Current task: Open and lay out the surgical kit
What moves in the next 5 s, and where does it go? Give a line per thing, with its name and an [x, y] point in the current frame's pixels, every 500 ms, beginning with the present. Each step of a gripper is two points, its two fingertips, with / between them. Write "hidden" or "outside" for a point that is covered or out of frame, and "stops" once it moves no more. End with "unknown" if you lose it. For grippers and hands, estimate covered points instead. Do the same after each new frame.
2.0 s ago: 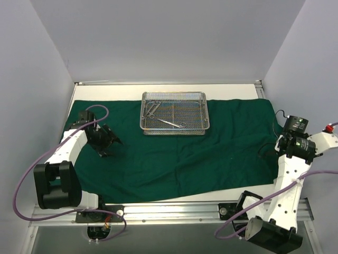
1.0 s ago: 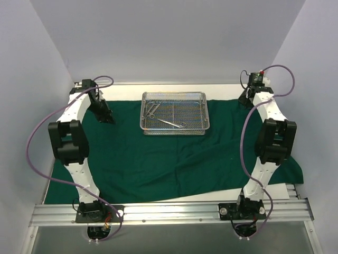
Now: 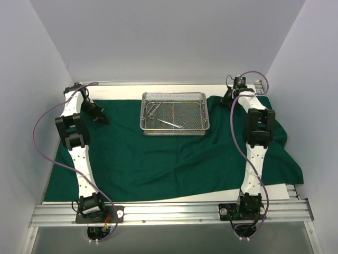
left gripper: [109, 123]/[108, 124] [106, 117]/[105, 118] [105, 117]/[103, 119] [105, 115]/[102, 118] [107, 116]/[103, 120] [108, 121]/[104, 125] [107, 125]/[102, 129] [106, 125]/[102, 129] [107, 124]/[103, 127] [109, 123]/[106, 126] [107, 120]/[105, 122]
right gripper: [221, 103]/[223, 105] [208, 94]/[210, 95] [216, 95]/[218, 96] [228, 99]/[234, 103] [245, 128]/[252, 132] [251, 152]/[256, 155] [250, 163]/[253, 165] [248, 141]/[253, 144] [235, 110]/[239, 113] [226, 99]/[229, 102] [226, 97]/[228, 98]

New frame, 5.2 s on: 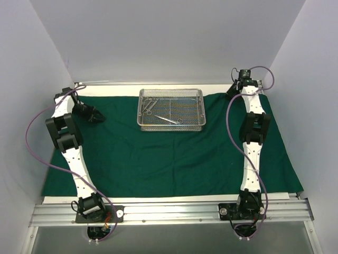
left gripper: [105, 119]/[104, 120] [107, 117]/[105, 119] [99, 119]/[98, 121] [97, 115]/[94, 118] [103, 108]/[99, 112] [108, 111]/[104, 114] [106, 111]/[104, 113] [104, 113]/[102, 116] [103, 116]/[99, 120] [102, 116]/[98, 120] [104, 111]/[100, 115]
right gripper: [227, 94]/[228, 96] [231, 93]/[232, 95] [230, 95]/[231, 96] [229, 95]/[233, 98] [231, 101]/[238, 105] [235, 117]/[241, 119] [240, 120]/[245, 122] [237, 132]/[242, 134] [232, 146]/[237, 148] [238, 152]/[243, 153] [212, 140]/[219, 141]

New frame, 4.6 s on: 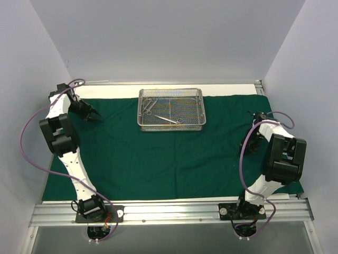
left gripper: [101, 116]/[98, 120] [104, 109]/[101, 113] [105, 110]/[101, 112] [100, 107]/[96, 111] [95, 119]/[91, 124] [90, 135]/[87, 140] [86, 152]/[82, 157] [100, 138]/[93, 144] [120, 116]/[109, 122] [132, 107]/[120, 113] [141, 107]/[129, 111]
right gripper: [239, 153]/[245, 155] [203, 135]/[210, 137] [192, 131]/[200, 132] [183, 130]/[191, 131] [178, 132]/[186, 133] [174, 135]/[182, 135] [169, 138]/[178, 137] [177, 124]/[188, 124] [187, 104]/[202, 106] [192, 105]/[207, 106] [194, 110]/[207, 110]

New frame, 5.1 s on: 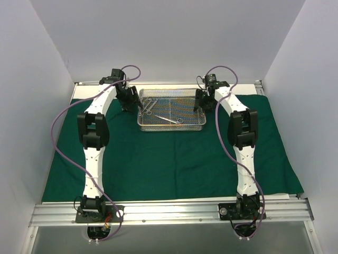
wire mesh tray: [172, 110] [171, 106] [184, 103] [211, 127] [213, 136] [214, 139] stops
long steel scissors: [170, 120] [170, 116] [181, 114] [205, 137] [205, 144] [203, 146] [203, 146] [203, 146] [203, 146] [204, 142] [204, 136]
steel ring-handled forceps: [152, 107] [151, 105] [163, 100] [191, 117] [194, 125] [198, 125] stops
small steel clamp: [147, 105] [147, 103] [159, 96] [188, 114] [191, 122] [194, 121] stops
left gripper: [143, 108]/[132, 112] [142, 110]/[139, 111] [153, 103]/[150, 104] [180, 119]/[177, 119] [184, 123]/[182, 123] [190, 115]/[177, 118] [172, 115]/[159, 118] [146, 121]/[134, 125] [142, 121]/[130, 126] [147, 119]/[136, 124] [154, 117]/[144, 121]
right gripper: [194, 111]/[206, 111] [199, 105]/[202, 105] [217, 104]/[220, 105] [244, 136]/[247, 138] [243, 149]/[246, 151] [233, 141]/[247, 150] [219, 127]/[232, 133] [195, 133]/[205, 133] [194, 138]/[200, 137] [197, 134]/[201, 134] [200, 128]/[203, 128]

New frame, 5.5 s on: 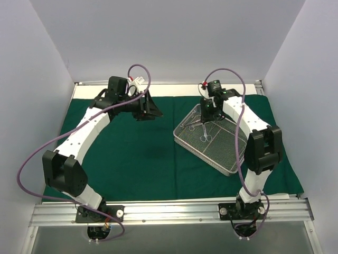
long steel scissors: [204, 130] [191, 125] [177, 121] [169, 119] [168, 118] [167, 117] [166, 116] [165, 116] [148, 116] [141, 122] [139, 129]
left gripper: [163, 115]/[153, 119] [165, 116]/[159, 120] [168, 117]/[164, 121] [170, 118]/[167, 122] [170, 119]/[167, 122] [170, 118]/[168, 121] [170, 117]/[168, 119] [169, 117]/[167, 119] [150, 117]/[148, 119] [143, 123]/[141, 123] [140, 129]/[138, 130]
right gripper: [203, 122]/[205, 122] [189, 118]/[191, 118] [175, 114]/[177, 115] [166, 111]/[168, 112] [165, 110]/[167, 111] [165, 109]/[166, 110] [163, 108]/[165, 109] [163, 107]/[164, 109] [177, 100]/[185, 106] [187, 104]/[198, 111] [197, 112]/[209, 118]

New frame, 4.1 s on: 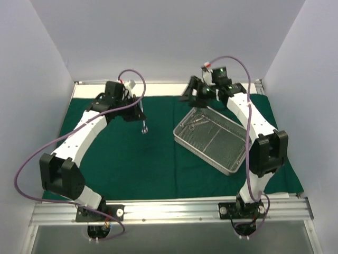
long steel scissors: [143, 116] [141, 124] [138, 131] [137, 135] stops
left gripper: [146, 117]/[143, 119] [143, 124]/[140, 125] [140, 131]/[137, 131] [137, 132]/[134, 132] [135, 126]/[129, 126] [130, 124]/[123, 124] [127, 125]/[120, 125] [126, 124]/[119, 125] [127, 123]/[120, 124] [131, 121]/[124, 123] [137, 121]/[130, 123]
right gripper: [180, 98]/[190, 105] [190, 106]/[201, 112] [200, 114]/[212, 120] [203, 118]/[216, 124] [199, 116]/[210, 124] [198, 116]/[206, 123] [197, 114]/[203, 120] [198, 118]/[203, 122] stops

